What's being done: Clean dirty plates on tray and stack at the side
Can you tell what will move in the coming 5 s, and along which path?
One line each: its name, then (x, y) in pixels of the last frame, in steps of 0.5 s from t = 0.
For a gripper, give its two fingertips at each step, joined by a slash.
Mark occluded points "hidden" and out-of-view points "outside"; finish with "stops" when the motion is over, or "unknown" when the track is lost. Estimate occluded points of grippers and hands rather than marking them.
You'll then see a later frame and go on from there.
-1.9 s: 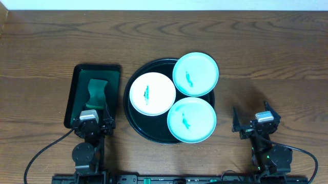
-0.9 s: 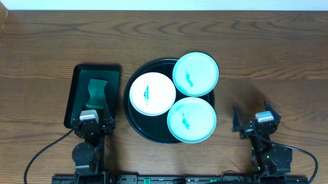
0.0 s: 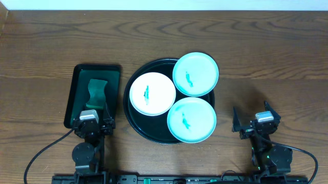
robot's left gripper: (85, 106)/(105, 104) (85, 106)/(105, 104) (85, 106)/(105, 104) (85, 106)/(105, 104) (85, 105)/(105, 102) (88, 83)/(109, 82) (97, 72)/(117, 71) (89, 81)/(109, 79) (88, 87)/(107, 83) (86, 86)/(106, 83) (82, 92)/(101, 89)
robot's right gripper: (234, 107)/(263, 101) (234, 107)/(263, 101) (234, 107)/(263, 101) (232, 108)/(261, 101) (227, 105)/(255, 95) (219, 82)/(242, 74) (205, 62)/(223, 59) (173, 80)/(187, 80) (170, 90)/(178, 90) (171, 95)/(175, 95) (170, 91)/(170, 91)

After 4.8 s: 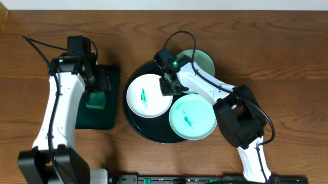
green sponge: (96, 94) (96, 94) (96, 94) (96, 94) (95, 93) (103, 88) (131, 87) (145, 96) (148, 96) (145, 97) (143, 94)
robot's left gripper: (87, 87)/(106, 84) (90, 95)/(105, 93) (93, 92)/(103, 91) (98, 95)/(99, 95) (95, 92)/(96, 92) (99, 87)/(100, 87) (133, 84)/(135, 83) (144, 96)/(145, 96) (141, 98)/(142, 98) (147, 98)/(148, 98) (149, 97)/(150, 97)

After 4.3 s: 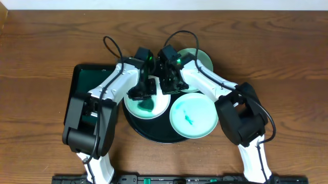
green sponge: (146, 98) (144, 95) (142, 93) (151, 96) (146, 92) (140, 94) (139, 94) (138, 94) (136, 94) (135, 93) (135, 91)
robot's left gripper: (147, 98)/(148, 98) (141, 99)/(142, 98) (145, 92)/(146, 92) (143, 96)/(144, 96) (147, 86)/(148, 86) (147, 101)/(148, 101) (145, 93)/(146, 93) (151, 96)/(152, 96) (146, 90)/(147, 90) (138, 97)/(139, 97) (147, 92)/(148, 92)

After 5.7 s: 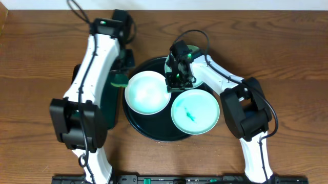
white plate: (148, 93) (149, 78) (152, 68) (153, 71) (187, 71) (235, 72) (242, 79) stops
mint green plate: (195, 111) (195, 111) (195, 111) (195, 111) (195, 111) (195, 111) (195, 112) (193, 113) (192, 114) (153, 102) (153, 106)
green sponge: (120, 74) (104, 73) (94, 72) (96, 71) (109, 67) (125, 63) (128, 64) (128, 65) (128, 66) (127, 70) (131, 84)
robot's left gripper: (119, 72)/(120, 71) (92, 72)/(93, 72) (92, 69)/(94, 68) (92, 69)/(94, 68) (110, 63)/(111, 63) (125, 59)/(126, 59) (127, 59)/(128, 59) (127, 60)/(128, 59) (127, 63)/(128, 62) (126, 67)/(127, 67) (130, 81)/(131, 81)
robot's right gripper: (169, 91)/(169, 91) (174, 69)/(174, 69) (172, 61)/(172, 61) (171, 68)/(171, 68) (203, 62)/(203, 62) (267, 80)/(267, 80) (259, 88)/(268, 92) (215, 98)/(223, 99) (213, 108)/(213, 108) (175, 97)/(175, 97) (175, 103)/(175, 103)

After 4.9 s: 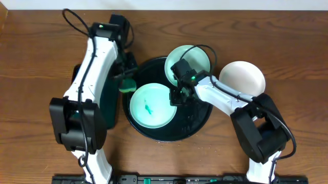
mint green plate: (153, 106) (153, 105) (153, 105) (152, 105) (152, 104) (152, 104) (151, 103) (152, 104) (151, 102) (155, 95) (160, 86)
green sponge: (128, 80) (146, 100) (153, 104) (154, 104) (156, 105) (157, 105) (149, 101) (156, 107) (149, 94) (132, 88) (112, 83)
robot's left gripper: (125, 77)/(126, 76) (146, 99)/(147, 99) (154, 103)/(155, 103) (153, 104)/(154, 104) (149, 103)/(150, 103) (161, 105)/(162, 105) (136, 101)/(138, 101) (158, 106)/(159, 106) (145, 89)/(147, 89) (123, 77)/(124, 77) (102, 77)/(103, 77)
robot's right gripper: (175, 103)/(175, 103) (174, 103)/(174, 103) (174, 103)/(174, 103) (174, 103)/(174, 103) (174, 103)/(174, 103) (174, 103)/(174, 103) (173, 103)/(173, 103) (174, 102)/(174, 102) (173, 102)/(173, 102) (174, 103)/(174, 103) (180, 88)/(180, 88)

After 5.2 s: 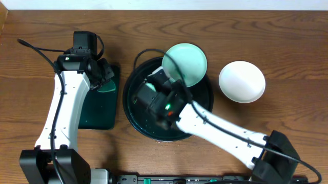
mint green plate: (161, 83) (165, 83) (169, 82) (192, 74) (234, 69) (239, 77) (238, 80) stops
mint green plate: (184, 65) (184, 65) (184, 65) (184, 65) (184, 65) (184, 65) (184, 65) (184, 65) (182, 67) (174, 78) (168, 86)
green sponge: (105, 81) (105, 82) (105, 82) (106, 83) (114, 83) (121, 80) (125, 78) stops
robot's left gripper: (102, 77)/(103, 77) (102, 77)/(103, 77) (102, 78)/(103, 78) (102, 80)/(103, 80) (112, 79)/(113, 79) (121, 77)/(122, 76) (122, 73)/(123, 73) stops
robot's right gripper: (179, 85)/(179, 85) (187, 75)/(187, 75) (183, 85)/(183, 85) (199, 71)/(199, 71) (264, 74)/(264, 74) (259, 85)/(266, 88) (207, 47)/(221, 45) (195, 56)/(206, 50) (197, 59)/(202, 57) (197, 73)/(197, 73) (180, 86)/(185, 85)

